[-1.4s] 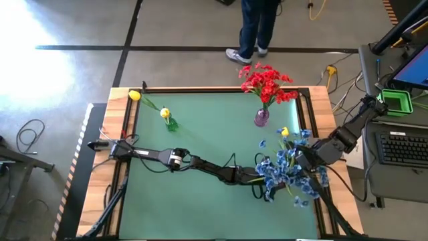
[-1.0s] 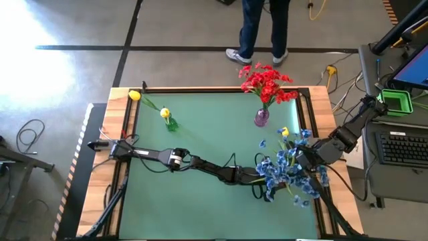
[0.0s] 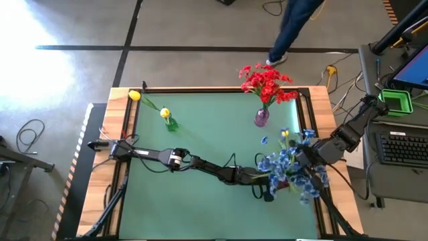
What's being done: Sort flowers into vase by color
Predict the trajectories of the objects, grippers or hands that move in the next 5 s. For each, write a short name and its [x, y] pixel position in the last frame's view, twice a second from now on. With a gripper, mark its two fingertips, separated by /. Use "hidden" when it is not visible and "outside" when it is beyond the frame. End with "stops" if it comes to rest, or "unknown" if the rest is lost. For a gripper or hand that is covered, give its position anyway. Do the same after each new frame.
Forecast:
blue flower bunch: [280, 168] [280, 168] [280, 168] [280, 167] [266, 191] [251, 214] [242, 228] stops
robot's left gripper: [286, 171]/[288, 186] [286, 171]/[288, 185] [286, 171]/[288, 185] [286, 171]/[288, 185] [286, 171]/[288, 185] [286, 171]/[288, 185] [287, 171]/[289, 185] [288, 172]/[290, 187] [280, 173]/[281, 188] [278, 175]/[277, 190] [271, 181]/[268, 195]
robot's right gripper: [285, 177]/[284, 176] [284, 176]/[284, 176] [285, 178]/[284, 176] [287, 178]/[285, 173] [284, 181]/[281, 175] [286, 180]/[283, 174] [286, 180]/[283, 174] [288, 180]/[284, 173] [288, 180]/[284, 173] [287, 175]/[283, 168] [289, 169]/[286, 161]

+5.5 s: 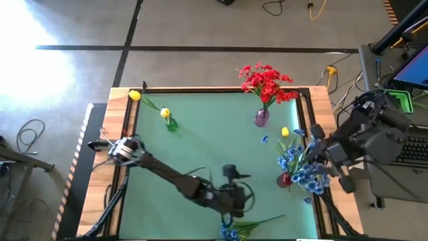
blue flower bunch: [242, 228] [242, 228] [242, 228] [242, 227] [243, 226] [243, 224] [243, 223] [243, 221] [238, 213] [232, 203] [228, 200]
robot's left gripper: [251, 177]/[253, 193] [243, 202]/[245, 221] [245, 216]/[247, 235] [246, 219]/[248, 237] [249, 217]/[251, 234] [248, 217]/[248, 234] [248, 217]/[249, 234] [246, 221]/[246, 223] [239, 213]/[239, 213] [233, 203]/[233, 203] [230, 199]/[230, 199]
robot's right gripper: [303, 175]/[298, 167] [296, 183]/[293, 175] [292, 180]/[289, 171] [291, 180]/[288, 172] [291, 180]/[288, 172] [291, 180]/[288, 172] [290, 179]/[287, 170] [290, 179]/[287, 170] [286, 177]/[284, 168] [272, 191]/[271, 186] [286, 195]/[285, 191]

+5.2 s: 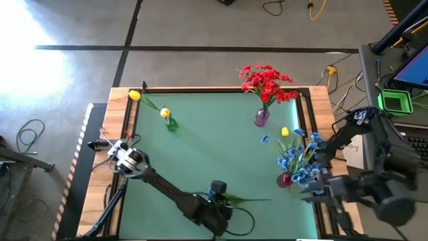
blue flower bunch: [225, 200] [213, 193] [210, 191] [209, 191] [209, 191] [209, 191] [209, 190] [209, 188] [209, 184] [216, 184] [222, 186]
robot's left gripper: [228, 198]/[228, 198] [214, 187]/[214, 187] [209, 183]/[209, 189] [196, 170]/[197, 183] [186, 160]/[187, 173] [226, 183]/[226, 197] [220, 181]/[220, 190] [220, 185]/[220, 187] [219, 183]/[219, 183] [226, 180]/[226, 180] [240, 183]/[240, 183]
robot's right gripper: [300, 198]/[298, 194] [300, 202]/[299, 198] [300, 201]/[299, 197] [301, 202]/[300, 198] [302, 204]/[301, 200] [302, 204]/[301, 200] [302, 204]/[301, 200] [302, 204]/[301, 199] [299, 201]/[298, 197] [285, 197]/[285, 191] [276, 198]/[275, 187]

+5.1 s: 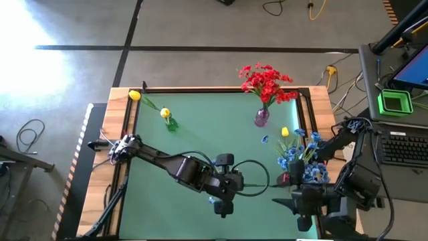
blue flower bunch: [223, 187] [222, 192] [218, 197] [217, 200] [219, 198] [221, 193] [223, 187] [234, 214] [247, 235] [253, 239] [249, 235]
robot's left gripper: [239, 183]/[239, 183] [234, 186]/[234, 186] [234, 191]/[234, 191] [235, 192]/[235, 192] [235, 192]/[235, 192] [234, 185]/[236, 196] [227, 169]/[228, 183] [212, 171]/[213, 187] [234, 197]/[234, 211] [247, 219]/[246, 236] [245, 218]/[242, 237]
robot's right gripper: [274, 198]/[273, 187] [263, 198]/[261, 188] [252, 196]/[250, 187] [249, 192]/[247, 183] [246, 186]/[246, 185] [247, 186]/[246, 186] [255, 181]/[255, 181] [269, 205]/[269, 205] [283, 224]/[283, 224] outside [275, 234]/[275, 233]

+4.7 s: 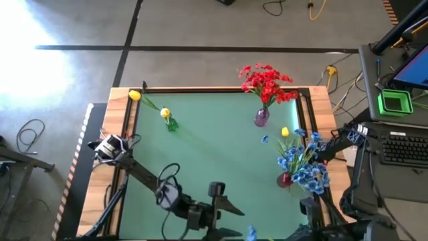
blue flower bunch: [254, 240] [245, 231] [235, 222] [226, 212] [225, 207] [234, 205] [247, 204] [245, 205] [246, 210] [257, 207] [269, 187]
robot's left gripper: [244, 219]/[242, 236] [252, 212]/[249, 231] [254, 211]/[250, 229] [255, 207]/[251, 224] [255, 208]/[255, 209] [260, 201]/[260, 201] [259, 199]/[259, 199] [251, 201]/[251, 201] [245, 207]/[245, 207] [267, 210]/[267, 210] [277, 188]/[277, 188]
robot's right gripper: outside [270, 227]/[270, 227] [262, 218]/[262, 218] [256, 210]/[256, 210] [254, 208]/[254, 207] [259, 207]/[262, 193] [271, 208]/[277, 192] [265, 218]/[271, 203] outside/[259, 225] [285, 234]/[283, 216] [298, 198]/[296, 180]

